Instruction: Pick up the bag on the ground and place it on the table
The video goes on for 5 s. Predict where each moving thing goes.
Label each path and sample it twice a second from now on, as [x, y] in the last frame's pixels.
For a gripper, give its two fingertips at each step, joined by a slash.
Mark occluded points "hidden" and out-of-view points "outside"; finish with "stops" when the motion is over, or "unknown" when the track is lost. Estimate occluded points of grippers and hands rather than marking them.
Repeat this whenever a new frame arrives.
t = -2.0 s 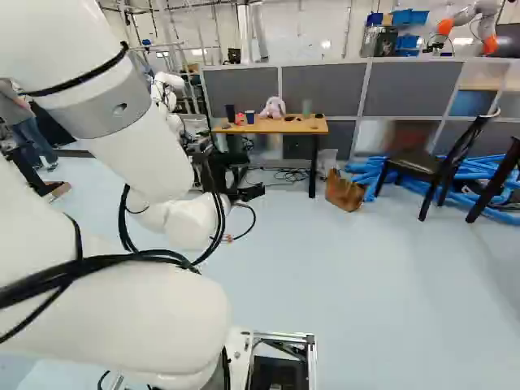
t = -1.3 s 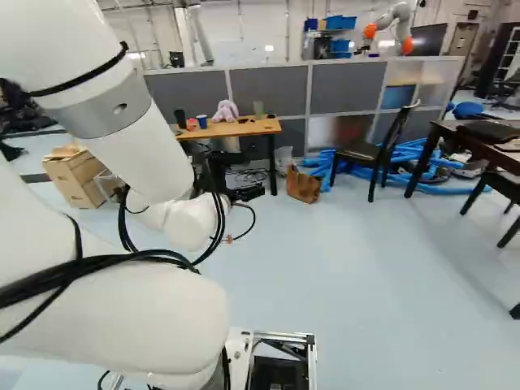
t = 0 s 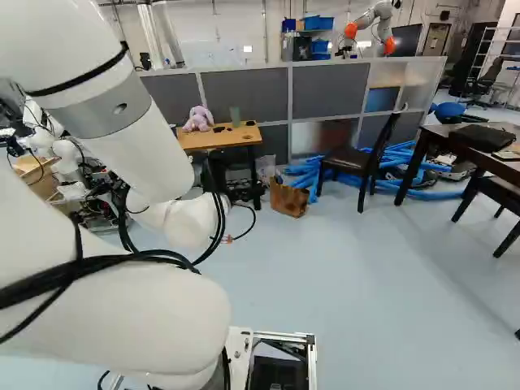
brown paper bag: [288, 198] [287, 204] [285, 210] [282, 216] [277, 221] [272, 228] [267, 236] [264, 244] [261, 254] [258, 262] [256, 271]

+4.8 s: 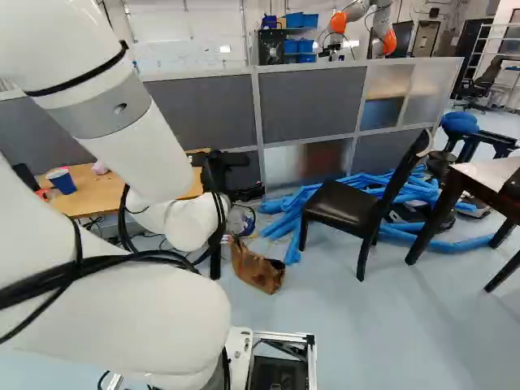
brown paper bag: [257, 267] [254, 277] stops
black robot gripper: [195, 162]/[247, 158] [195, 162]/[247, 158] [197, 159]/[249, 157] [201, 160]/[252, 157] [206, 161]/[256, 158] [209, 164]/[258, 158] [211, 171]/[259, 161] [214, 185]/[260, 170] [217, 196]/[261, 176] [220, 207]/[262, 182] [223, 218]/[263, 188]

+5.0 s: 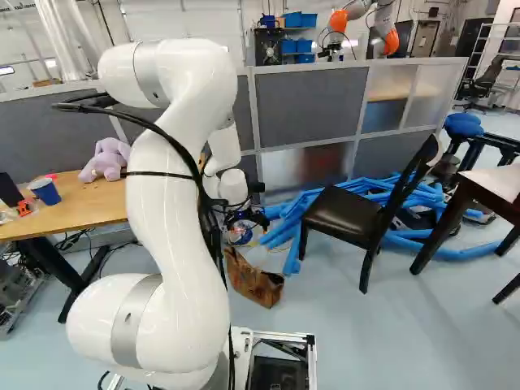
black robot gripper: [223, 218]/[263, 188] [227, 231]/[263, 194] [229, 241]/[260, 202] [232, 249]/[257, 213] [234, 256]/[256, 225] [237, 262]/[254, 234] [240, 269]/[253, 243] [240, 273]/[254, 250] [241, 276]/[254, 256] [242, 280]/[254, 261] [246, 279]/[252, 269]

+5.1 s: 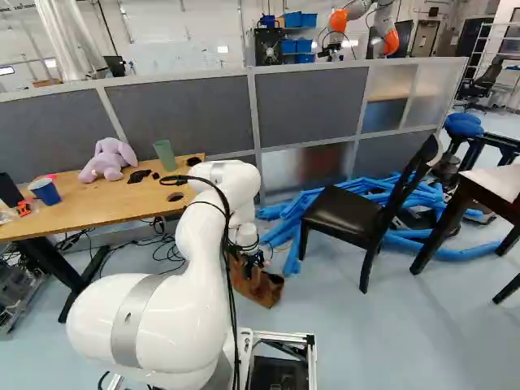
brown paper bag: [253, 280] [253, 283] [252, 282] [251, 278] [251, 274] [250, 270] [249, 265] [249, 260] [248, 255] [247, 251] [247, 247]
black robot gripper: [247, 279]/[251, 271] [249, 275]/[252, 273] [249, 272]/[251, 270] [248, 267]/[251, 264] [248, 262]/[250, 259] [247, 257]/[249, 254] [246, 252]/[249, 249] [245, 247]/[248, 245] [245, 242]/[247, 240] [244, 238]/[247, 235] [243, 233]/[246, 231]

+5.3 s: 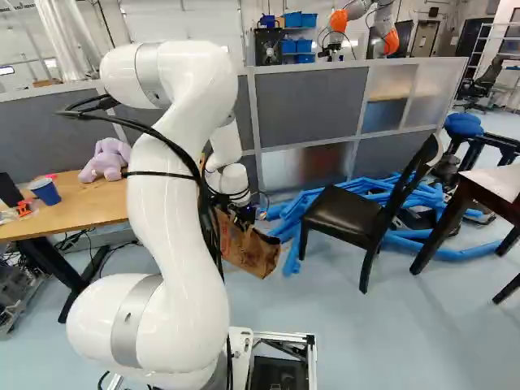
brown paper bag: [246, 245] [245, 240] [243, 235] [242, 230] [241, 224] [241, 219] [240, 214] [240, 208] [239, 202] [238, 195] [237, 187]
black robot gripper: [243, 231]/[245, 228] [242, 225]/[244, 223] [241, 220]/[243, 218] [239, 214]/[242, 212] [238, 208]/[242, 206] [237, 202]/[241, 200] [236, 196]/[240, 193] [236, 188]/[239, 186] [235, 181]/[238, 179] [233, 174]/[236, 171] [232, 165]/[235, 163]

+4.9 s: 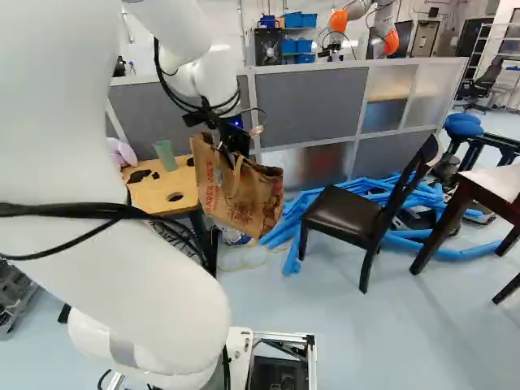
brown paper bag: [237, 188] [236, 178] [236, 176] stops
black robot gripper: [232, 167]/[236, 164] [231, 157]/[234, 155] [230, 154]/[234, 152] stops

